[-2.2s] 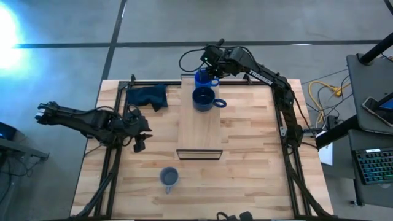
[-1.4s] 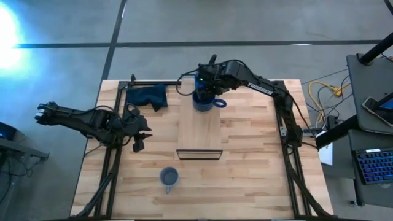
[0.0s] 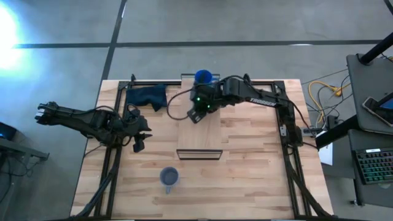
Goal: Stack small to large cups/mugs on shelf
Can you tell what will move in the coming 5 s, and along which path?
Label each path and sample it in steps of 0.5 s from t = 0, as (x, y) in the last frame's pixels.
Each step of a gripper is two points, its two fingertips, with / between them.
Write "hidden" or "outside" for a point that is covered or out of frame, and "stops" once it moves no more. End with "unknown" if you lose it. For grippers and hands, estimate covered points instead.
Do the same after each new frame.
gray-blue mug: (170, 178) (170, 178) (170, 178) (170, 178) (170, 178) (170, 179) (171, 179) (171, 179) (170, 181) (167, 181) (177, 155)
robot's left gripper: (152, 131)/(153, 135) (152, 131)/(153, 135) (156, 143)/(156, 147) (158, 155)/(159, 159) (164, 163)/(165, 166) (166, 166)/(167, 169) (164, 167)/(165, 170) (165, 171)/(167, 174) (167, 173)/(168, 176) (167, 174)/(167, 174) (165, 153)/(165, 153)
robot's right gripper: (196, 112)/(201, 108) (187, 148)/(192, 145) (192, 171)/(197, 167) (207, 173)/(212, 169) (216, 178)/(221, 174) (221, 186)/(226, 182) stops

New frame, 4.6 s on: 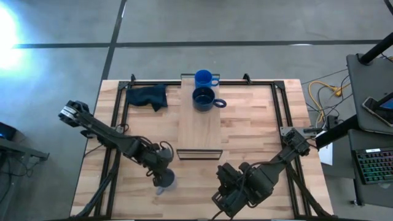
gray-blue mug: (166, 181) (179, 148) (189, 127) (194, 122) (199, 118) (200, 117) (201, 121) (201, 125) (199, 133) stops
robot's left gripper: (167, 173)/(167, 173) (169, 144)/(169, 144) (187, 111)/(187, 111) (195, 113)/(196, 113) (197, 106)/(197, 107) (196, 107)/(198, 109) (197, 113)/(198, 115) (195, 117)/(197, 120) (193, 124)/(194, 125) (194, 123)/(195, 124) (188, 112)/(188, 114)
robot's right gripper: (222, 188)/(226, 183) (222, 188)/(226, 183) (229, 198)/(234, 195) (231, 200)/(235, 196) (230, 199)/(234, 195) (230, 198)/(233, 194) (230, 198)/(233, 194) (230, 198)/(233, 194) (230, 198)/(233, 194) (230, 198)/(233, 194) (224, 190)/(228, 186)

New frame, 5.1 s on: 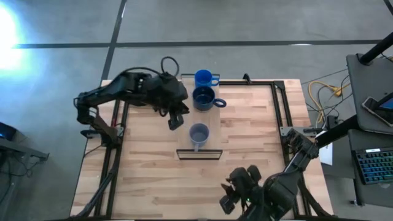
bright blue mug: (205, 80) (205, 80) (205, 80) (205, 80) (204, 80) (201, 79) (201, 80) (201, 80) (202, 79) (214, 76) (223, 103)
robot's left gripper: (187, 110)/(188, 111) (179, 114)/(180, 118) (167, 105)/(168, 110) (167, 105)/(168, 111) (169, 97)/(171, 102) (170, 98)/(172, 103) stops
robot's right gripper: (222, 184)/(226, 180) (214, 132)/(222, 126) (219, 86)/(228, 84) (211, 78)/(219, 77) (210, 79)/(217, 78) (207, 77)/(214, 76) (205, 73)/(213, 72) (202, 76)/(209, 74) (206, 75)/(207, 75) (217, 71)/(217, 71) (232, 77)/(232, 77)

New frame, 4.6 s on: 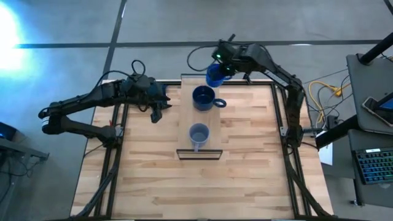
bright blue mug: (217, 76) (224, 109) (231, 143) (236, 172) (231, 179) (227, 187) stops
robot's right gripper: (222, 70)/(222, 70) (229, 86)/(229, 86) (239, 136)/(239, 135) (243, 171)/(244, 171) (233, 184)/(233, 184) (230, 185)/(236, 184) (231, 138)/(238, 137) (223, 89)/(229, 88) (211, 91)/(217, 88) (209, 91)/(212, 89) (209, 84)/(209, 84)

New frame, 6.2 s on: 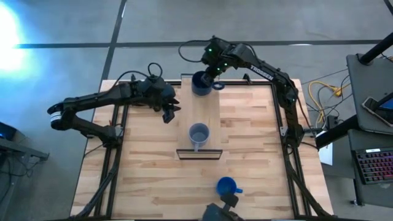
bright blue mug: (228, 187) (228, 187) (228, 187) (228, 187) (228, 187) (228, 187) (228, 187) (228, 187) (228, 185) (224, 158) (216, 117)
robot's left gripper: (179, 103)/(181, 107) (178, 99)/(180, 104) (178, 99)/(180, 104) (178, 99)/(180, 104) (177, 106)/(178, 111) stops
robot's right gripper: (206, 74)/(206, 74) (204, 73)/(204, 73) (206, 70)/(209, 67) (224, 94)/(228, 90) (230, 152)/(236, 150) (230, 180)/(236, 178) (232, 182)/(238, 180) (230, 185)/(235, 183) (234, 184)/(235, 184) (237, 160)/(237, 160) (227, 101)/(227, 101)

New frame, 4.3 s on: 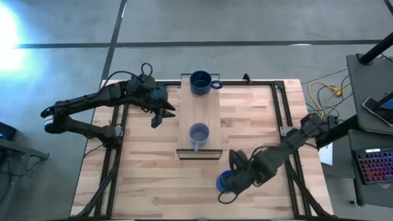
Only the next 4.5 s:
bright blue mug: (227, 182) (220, 122) (209, 110) (203, 103) (204, 104) (202, 107) stops
robot's right gripper: (236, 178)/(236, 178) (230, 119)/(230, 119) (214, 93)/(214, 93) (206, 95)/(206, 95) (208, 98)/(208, 98) (206, 101)/(206, 101) (203, 100)/(205, 98) (208, 87)/(211, 84) (215, 119)/(217, 118) (216, 132)/(218, 131)

